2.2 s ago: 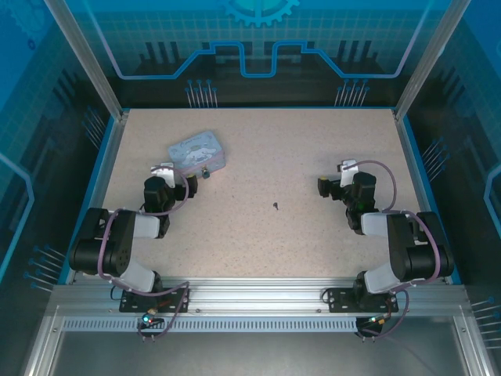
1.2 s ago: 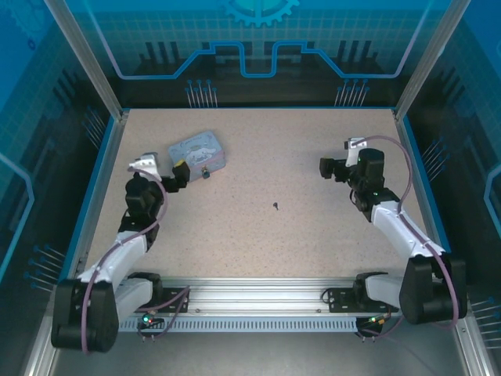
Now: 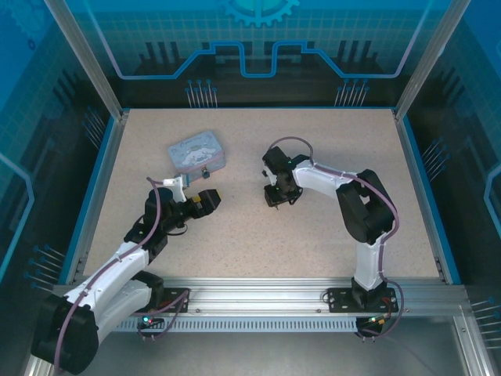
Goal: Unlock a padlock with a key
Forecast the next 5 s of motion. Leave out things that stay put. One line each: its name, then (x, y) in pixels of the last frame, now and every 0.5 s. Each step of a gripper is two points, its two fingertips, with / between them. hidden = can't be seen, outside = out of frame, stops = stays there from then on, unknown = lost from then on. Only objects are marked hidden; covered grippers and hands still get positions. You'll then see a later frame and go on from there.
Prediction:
small metal key: (276, 206) hidden hidden hidden (276, 186) (274, 189) (275, 192) (275, 194) (275, 197) stops
robot's left gripper: (197, 195)/(216, 191) (197, 195)/(216, 191) (200, 196)/(219, 192) (232, 195)/(245, 194) (260, 195)/(268, 196) (265, 192)/(272, 195) (271, 191)/(272, 192) (268, 193)/(268, 193) (270, 195)/(270, 195) stops
robot's right gripper: (273, 201)/(281, 199) (274, 204)/(278, 203) (275, 206)/(275, 206) (275, 186)/(275, 186) (278, 181)/(278, 181) (276, 185)/(276, 185) (277, 188)/(277, 188) (281, 190)/(285, 192) (282, 201)/(288, 200) (276, 203)/(281, 200) (276, 200)/(276, 200)

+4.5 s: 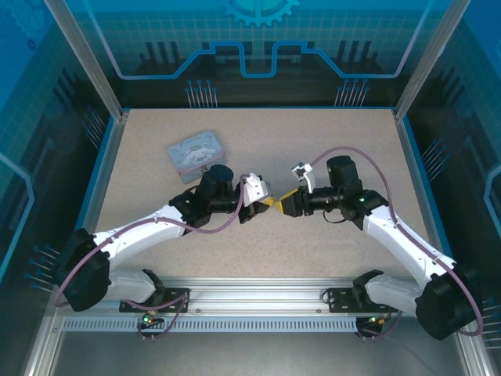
robot's left gripper: (271, 198)/(271, 198) (270, 198)/(270, 198) (269, 192)/(271, 199) (261, 194)/(267, 210) (271, 193)/(277, 207) (272, 189)/(276, 196) (270, 193)/(270, 193) (272, 193)/(273, 193) (276, 198)/(276, 198) stops
robot's right gripper: (276, 203)/(281, 200) (276, 200)/(276, 200) (279, 196)/(279, 196) (282, 191)/(282, 191) (278, 193)/(278, 193) (275, 194)/(275, 194) (284, 193)/(288, 194) (286, 200)/(290, 208) (285, 200)/(287, 206) (281, 202)/(284, 207) (281, 204)/(281, 205)

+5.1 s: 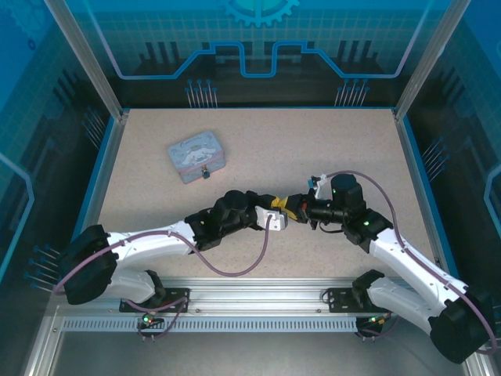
robot's left gripper: (276, 197)/(276, 198) (242, 177)/(255, 197) (257, 177)/(265, 183) (271, 180)/(276, 184) (272, 179)/(275, 183) (274, 182)/(276, 183) (270, 186)/(270, 187) stops
robot's right gripper: (281, 204)/(281, 204) (284, 199)/(284, 199) (281, 193)/(281, 193) (277, 195)/(277, 195) (276, 195)/(276, 195) (276, 194)/(276, 194) (279, 202)/(283, 197) (274, 200)/(277, 190) (270, 197)/(271, 192) stops

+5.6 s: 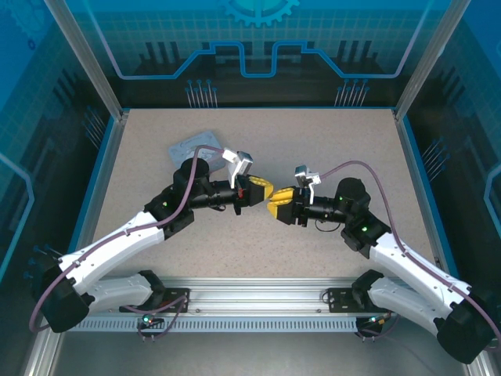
small metal key: (271, 196) (271, 196) (270, 196) (270, 197) (275, 199) (284, 203) (291, 206) (296, 207) (302, 209) (304, 211) (305, 212)
light blue tin box: (196, 156) (196, 156) (196, 156) (196, 156) (196, 156) (196, 156) (201, 158) (223, 171) (245, 183) (257, 189) (261, 191)
small dark padlock: hidden hidden hidden hidden hidden hidden (205, 173) hidden hidden hidden (244, 204)
robot's left gripper: (270, 183)/(270, 183) (270, 183)/(270, 183) (270, 183)/(270, 183) (269, 183)/(269, 184) (253, 170)/(263, 181) (204, 143)/(226, 144) (205, 141)/(226, 141) (214, 149)/(232, 150) (247, 180)/(264, 184) (262, 190)/(282, 194) (226, 158)/(246, 159)
robot's right gripper: (268, 203)/(271, 196) (269, 200)/(271, 194) (269, 196)/(270, 194) (270, 195)/(270, 195) (275, 199)/(275, 199) (289, 207)/(289, 207) (293, 208)/(293, 208) (295, 209)/(295, 209) (300, 212)/(300, 212) (310, 216)/(310, 216) (306, 216)/(307, 216)

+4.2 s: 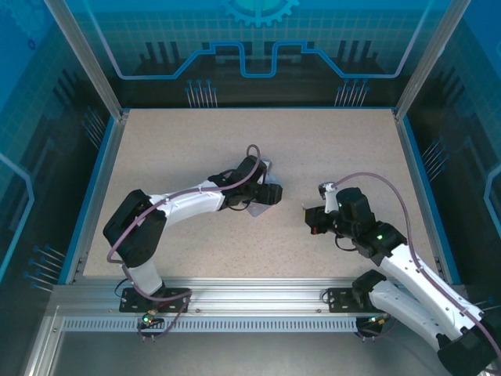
small metal key: (304, 209) (304, 211) (305, 212) (302, 212) (288, 207) (276, 202) stops
light blue tin box: (254, 188) (259, 190) (261, 191) (266, 195) (268, 198) (268, 198) (269, 197) (270, 197) (272, 197) stops
small dark padlock: hidden (243, 204) (244, 204) (249, 211) (254, 215) (255, 215) hidden hidden hidden hidden hidden
robot's left gripper: (258, 188)/(276, 192) (246, 169)/(266, 172) (227, 165)/(246, 166) (235, 184)/(249, 186) (223, 193)/(239, 195) (234, 209)/(249, 210) (244, 210)/(257, 210) (255, 207)/(266, 208) (262, 213)/(271, 213) stops
robot's right gripper: (306, 211)/(307, 211) (308, 217)/(308, 217) (306, 216)/(307, 216) (306, 216)/(306, 216) (291, 213)/(291, 213) (277, 203)/(277, 203) stops

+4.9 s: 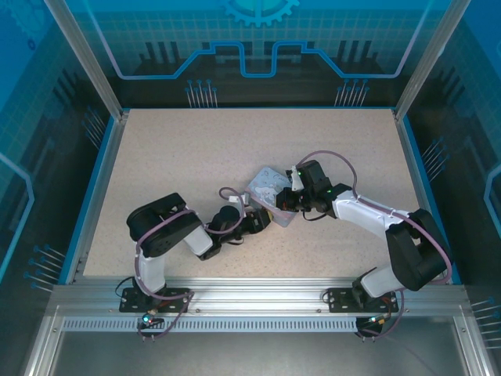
robot's left gripper: (264, 213)/(269, 212) (263, 211)/(268, 210) (263, 208)/(266, 206) (265, 209)/(267, 207) (265, 210)/(267, 208) (261, 215)/(263, 213) (261, 214)/(266, 210) (262, 212)/(270, 208) (263, 209)/(273, 207) (265, 207)/(274, 204) (272, 208)/(279, 205)
robot's right gripper: (278, 202)/(278, 202) (279, 203)/(280, 203) (293, 219)/(293, 219) (286, 228)/(286, 228) (282, 222)/(283, 222) (281, 218)/(281, 218) (277, 203)/(278, 203) (281, 200)/(281, 200) stops

